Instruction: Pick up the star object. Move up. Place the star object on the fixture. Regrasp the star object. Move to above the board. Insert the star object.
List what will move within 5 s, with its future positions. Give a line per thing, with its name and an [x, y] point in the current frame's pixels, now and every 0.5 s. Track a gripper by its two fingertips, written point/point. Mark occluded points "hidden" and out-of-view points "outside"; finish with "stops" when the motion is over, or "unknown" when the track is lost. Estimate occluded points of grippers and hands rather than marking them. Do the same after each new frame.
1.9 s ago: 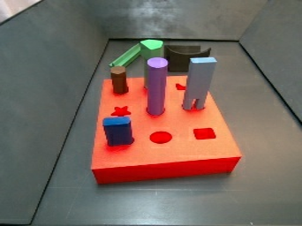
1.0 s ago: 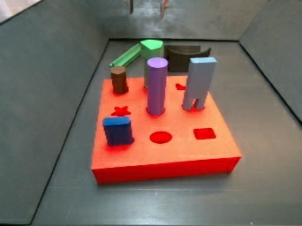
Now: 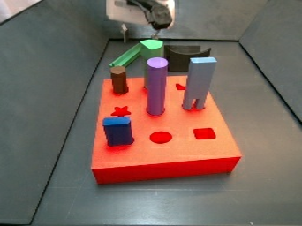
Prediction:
green star peg: [127, 57] [127, 57] [126, 57] [125, 57] [125, 56] [125, 47] [124, 36] [123, 21] [119, 1] [137, 7] [151, 11]
gripper: [152, 48]/[129, 44] [151, 52]/[128, 47] [139, 56]/[129, 54] [138, 56]/[127, 55] [138, 55]/[128, 53] [138, 48]/[128, 46] [138, 37]/[128, 35] [138, 20]/[127, 18] outside [148, 7]/[135, 6] [161, 11]/[147, 11]

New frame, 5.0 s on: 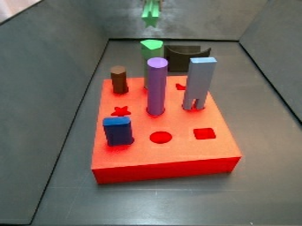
green star peg: [151, 11] [165, 12] [179, 0] [183, 0] [190, 2] [190, 23] [188, 41] [187, 46] stops
gripper: [161, 11]/[147, 11] [172, 13]/[158, 13] [182, 3]/[168, 3] [191, 3]/[177, 3] [194, 14]/[181, 14] [192, 39]/[179, 38] [191, 56]/[179, 56] [200, 54]/[174, 54] [204, 35]/[176, 35] [208, 22]/[178, 21] [220, 1]/outside

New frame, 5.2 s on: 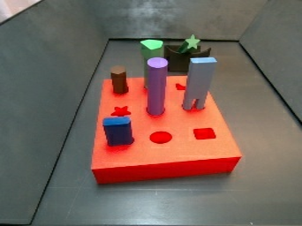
green star peg: [187, 46] [187, 46] [187, 46] [187, 46] [187, 46] [187, 46] [187, 46] [187, 46] [192, 41] [200, 31] [211, 10]
gripper: outside outside outside outside outside outside [213, 5]/[179, 3] [208, 30]/[177, 30] [205, 49]/[176, 49] [207, 37]/[193, 36] [223, 8]/[207, 6]

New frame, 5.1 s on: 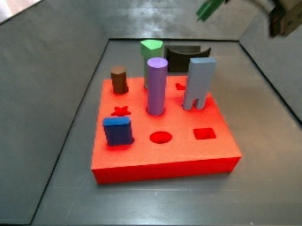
green star peg: [213, 5] hidden hidden [159, 1] [150, 5] [147, 8] [141, 11] [129, 22] [126, 36] [131, 48] [133, 56]
gripper: [226, 2]/outside outside outside outside outside outside outside outside [138, 5]/outside [145, 28]/[120, 22] [149, 44]/[125, 39]

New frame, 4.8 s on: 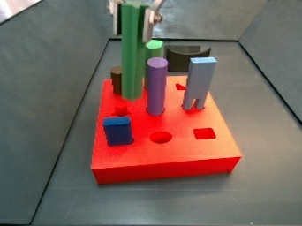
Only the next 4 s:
green star peg: [133, 52] [133, 61] [132, 70] [127, 72] [125, 72] [123, 72] [119, 76] [127, 92] [130, 92]
red shape board with pegs: [161, 124] [161, 124] [161, 124] [161, 124] [161, 124] [161, 124] [161, 124] [167, 125] [169, 120]
gripper: [148, 41]/[124, 36] [147, 50]/[124, 44] [146, 62]/[124, 56] [140, 62]/[117, 57] [138, 63]/[115, 57] [135, 64]/[113, 58] [132, 69]/[111, 62] [138, 87]/[118, 80] [140, 89]/[121, 83]

